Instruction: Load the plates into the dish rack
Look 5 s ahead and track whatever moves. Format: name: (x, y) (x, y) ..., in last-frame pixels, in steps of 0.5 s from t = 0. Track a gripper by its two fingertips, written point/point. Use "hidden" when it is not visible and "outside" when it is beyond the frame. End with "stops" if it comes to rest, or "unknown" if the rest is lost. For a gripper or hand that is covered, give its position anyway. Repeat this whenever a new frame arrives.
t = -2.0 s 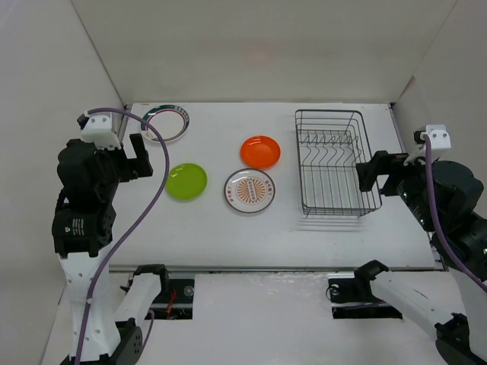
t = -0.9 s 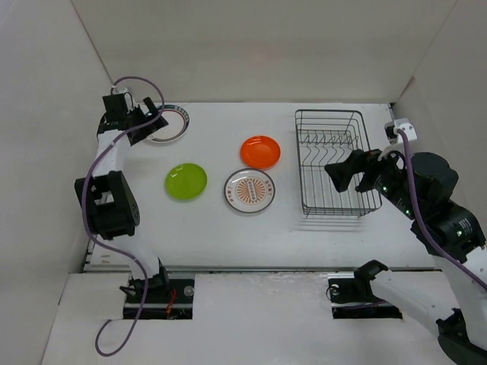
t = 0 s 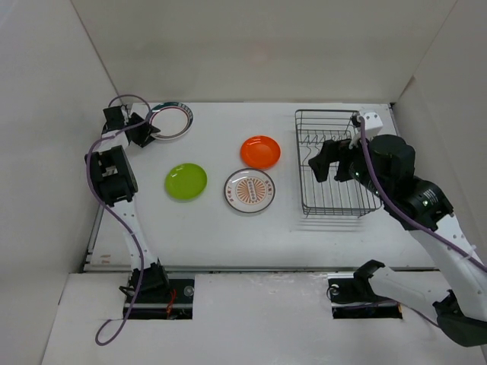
white plate with teal and red rim: (169, 121) (175, 122) (189, 119) (215, 109) (235, 114) (240, 118) (269, 121) (329, 126) (328, 132) (320, 135) (315, 139)
robot's left gripper: (154, 138)/(158, 132) (158, 136)/(159, 135) (171, 130)/(171, 129) (190, 110)/(190, 109) (211, 118)/(211, 118) (214, 120)/(215, 120) (204, 122)/(217, 118) (189, 116)/(208, 111) (184, 108)/(205, 106) (183, 112)/(204, 110) (187, 116)/(207, 117)
robot's right gripper: (310, 159)/(338, 153) (307, 162)/(335, 155) (300, 171)/(326, 164) (291, 157)/(316, 150) (267, 117)/(288, 111) (255, 126)/(259, 126) (289, 124)/(291, 124) (346, 133)/(348, 134) (340, 137)/(342, 137) (332, 136)/(334, 136) (319, 134)/(341, 134)

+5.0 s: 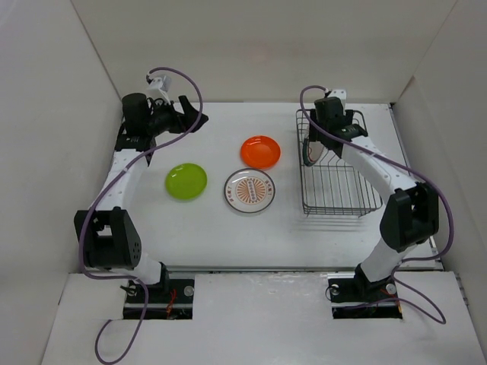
white plate with orange sunburst pattern: (250, 191) (250, 191) (250, 191) (251, 191) (253, 192) (253, 194) (252, 191) (251, 191) (252, 185) (260, 176) (334, 126)
robot's left gripper: (187, 116)/(207, 117) (212, 150)/(230, 154) (220, 167)/(234, 171) (232, 178)/(235, 179) (232, 180)/(236, 181) (235, 183)/(236, 183) (238, 173)/(239, 174) (237, 168)/(237, 169) (239, 161)/(239, 161) (234, 151)/(240, 165) (215, 138)/(233, 150)
robot's right gripper: (319, 134)/(341, 134) (318, 122)/(349, 123) (324, 132)/(356, 130) (323, 141)/(355, 137) (321, 144)/(352, 141) (320, 148)/(350, 145) (300, 161)/(324, 152) (277, 174)/(293, 160) (263, 186)/(270, 176) (269, 177)/(270, 176) (364, 114)/(365, 114)

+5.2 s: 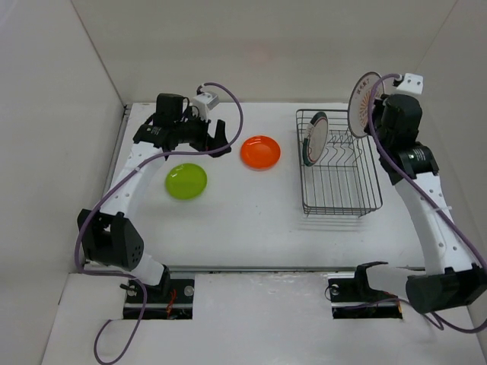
white plate with orange sunburst pattern: (366, 105) (351, 119) (343, 127) (336, 136) (333, 142) stops
orange plate: (260, 152) (260, 152) (260, 152) (260, 152) (260, 152) (260, 152) (260, 152) (261, 152) (257, 156) (249, 151) (250, 152)
robot's left gripper: (211, 137)/(231, 149) (208, 136)/(229, 147) (208, 138)/(229, 148) (208, 138)/(229, 149) (211, 141)/(231, 151) (230, 151)/(247, 155) (237, 152)/(250, 152) (243, 149)/(249, 149) (245, 150)/(246, 150) (224, 130)/(225, 130) (237, 143)/(238, 143)
robot's right gripper: (375, 114)/(376, 115) (359, 126)/(361, 126) (351, 133)/(353, 133) (345, 137)/(348, 138) (344, 130)/(364, 134) (351, 126)/(375, 130) (341, 141)/(365, 141) (338, 144)/(362, 143) (332, 148)/(355, 147) (312, 156)/(331, 149) (276, 165)/(289, 155)

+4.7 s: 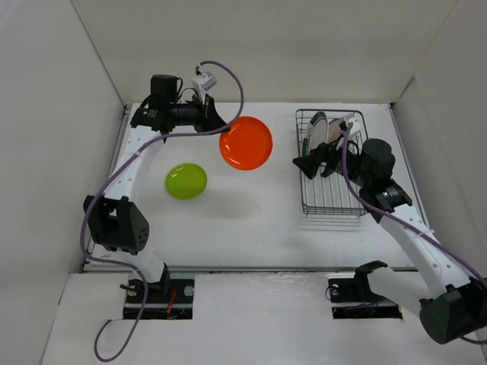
orange plate: (246, 143) (254, 161) (255, 160) (267, 147) (384, 99) (373, 119) (361, 130) (348, 141) (344, 145) stops
robot's left gripper: (229, 127)/(230, 128) (240, 144)/(240, 145) (241, 142)/(241, 143) (235, 134)/(248, 148) (218, 134)/(240, 143) (214, 133)/(237, 141) (213, 132)/(236, 140) (205, 128)/(230, 136) (172, 137)/(198, 140) (148, 176)/(172, 178) (160, 175)/(176, 175)
robot's right gripper: (293, 159)/(308, 151) (270, 167)/(284, 157) (267, 163)/(276, 158) (282, 151)/(282, 150) (394, 111)/(395, 111) (383, 128)/(385, 128) (372, 137)/(373, 137) (359, 142)/(364, 143) (361, 137)/(379, 143) (340, 115)/(362, 114) (309, 130)/(327, 122)

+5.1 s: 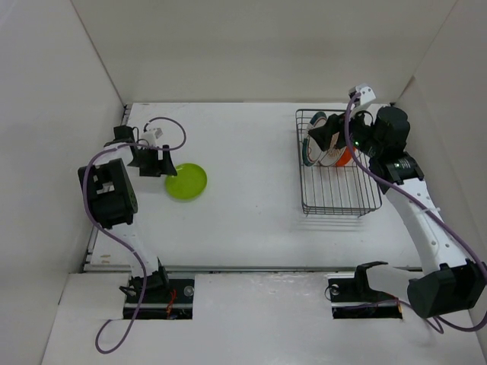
lime green plate: (186, 181) (186, 181) (193, 182) (200, 162) (207, 164) (224, 156) (334, 98) (383, 102) (374, 119) (364, 131) (356, 141)
robot's left gripper: (162, 175)/(176, 174) (171, 176)/(176, 176) (178, 176)/(179, 176) (183, 149)/(183, 149) (189, 151)/(190, 151) (192, 151)/(195, 153) (179, 149)/(196, 157) (169, 142)/(191, 150) stops
robot's right gripper: (309, 131)/(327, 122) (305, 134)/(322, 125) (284, 145)/(298, 134) (247, 167)/(255, 155) (229, 172)/(233, 159) (224, 161)/(225, 160) (331, 98)/(332, 98) (393, 108)/(395, 109) (384, 124)/(386, 124) (373, 135)/(375, 136) (367, 138)/(376, 140)

